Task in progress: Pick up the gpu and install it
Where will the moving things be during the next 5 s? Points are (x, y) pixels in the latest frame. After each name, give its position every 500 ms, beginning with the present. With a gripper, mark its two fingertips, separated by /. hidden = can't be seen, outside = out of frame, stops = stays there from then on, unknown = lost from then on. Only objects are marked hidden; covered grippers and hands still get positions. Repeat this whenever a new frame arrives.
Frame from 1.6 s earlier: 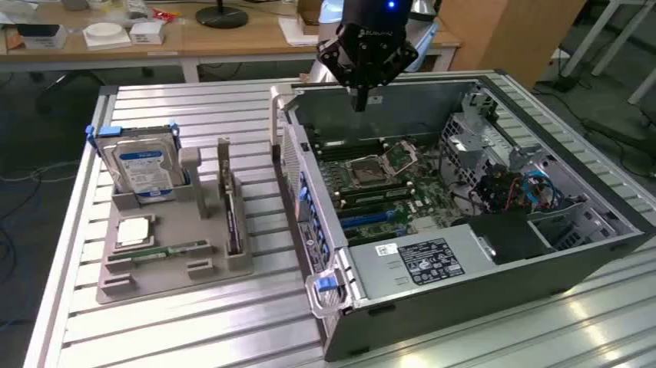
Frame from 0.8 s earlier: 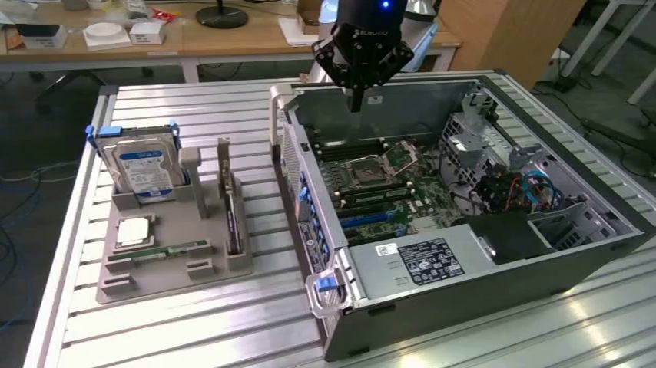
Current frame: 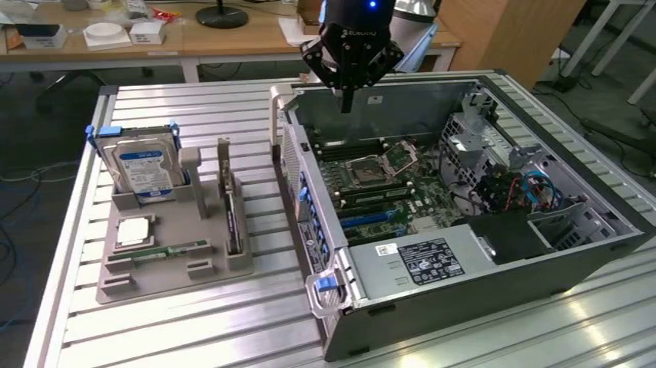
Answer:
gripper: (342, 112)/(342, 112) (340, 112)/(339, 112) (338, 112)/(338, 112) (337, 112)/(337, 112) (335, 113)/(335, 113) (333, 113)/(332, 113) (330, 113)/(330, 113) (327, 113)/(327, 113) (323, 114)/(322, 114) (319, 114)/(319, 114) (317, 114)/(317, 114)

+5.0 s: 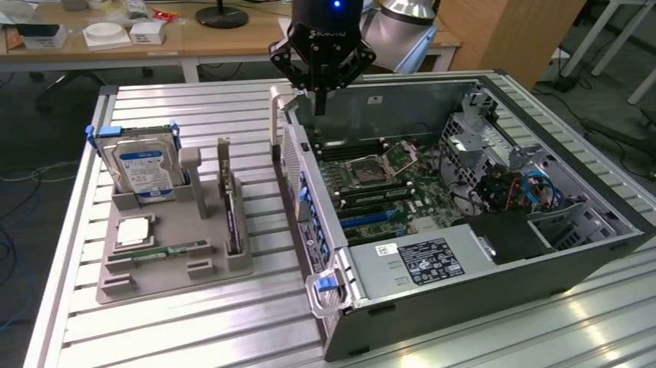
gripper: (317, 114)/(317, 114) (315, 115)/(315, 115) (313, 115)/(313, 115) (311, 115)/(310, 115) (308, 115)/(308, 115) (306, 116)/(306, 116) (304, 116)/(304, 116) (302, 116)/(302, 116) (300, 116)/(299, 116) stops

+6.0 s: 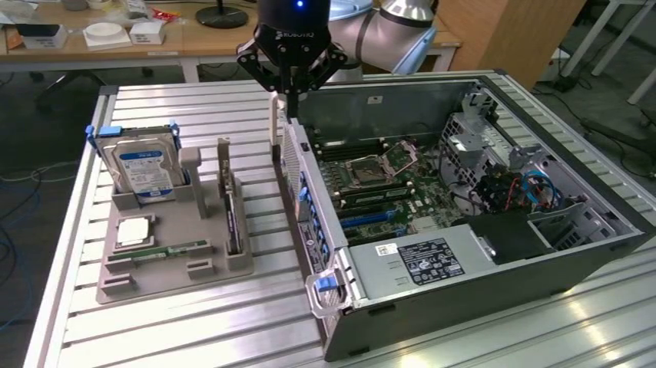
gripper: (290, 117)/(290, 117) (288, 118)/(288, 118) (285, 118)/(285, 118) (282, 118)/(282, 118) (279, 119)/(279, 119) (277, 119)/(277, 119) (274, 119)/(274, 119) (271, 120)/(270, 120) (268, 120)/(267, 120) (264, 120)/(264, 120) (261, 121)/(261, 121)

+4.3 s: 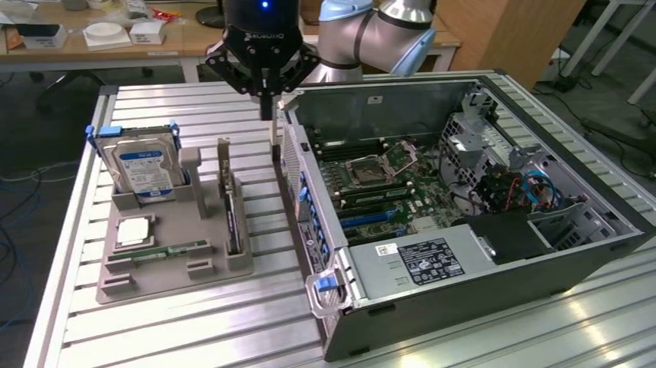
gripper: (266, 120)/(266, 120) (262, 121)/(262, 121) (259, 121)/(259, 121) (257, 121)/(256, 121) (254, 122)/(254, 122) (251, 122)/(251, 122) (249, 122)/(249, 122) (246, 122)/(246, 123) (243, 123)/(243, 123) stops

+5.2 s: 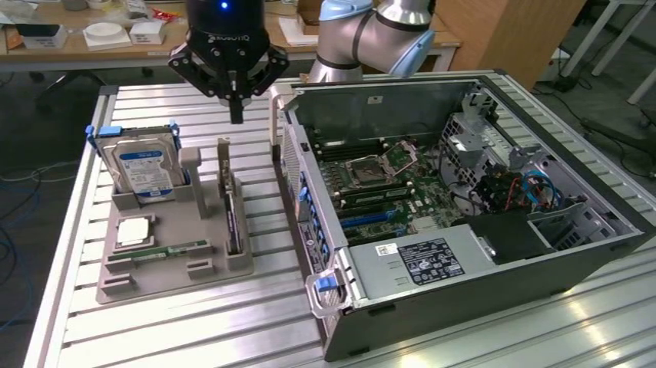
gripper: (237, 124)/(237, 124) (233, 124)/(233, 124) (229, 125)/(229, 125) (226, 125)/(225, 125) (222, 125)/(222, 125) (218, 126)/(218, 126) (214, 126)/(214, 126) (209, 127)/(209, 127) stops

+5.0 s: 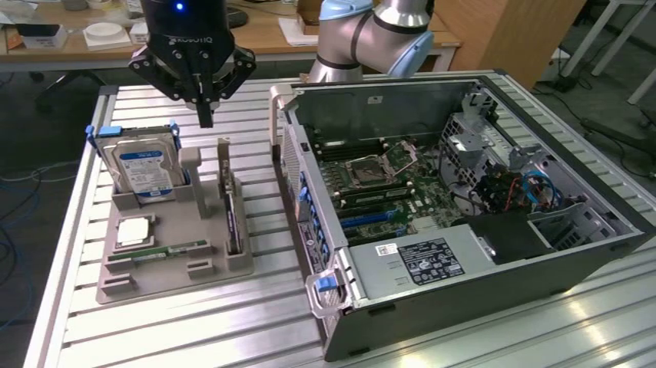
gripper: (207, 128)/(207, 128) (213, 128)/(202, 128) (219, 127)/(196, 128) (226, 126)/(188, 127) (227, 125)/(186, 128) (227, 126)/(186, 130) (227, 129)/(186, 133) stops

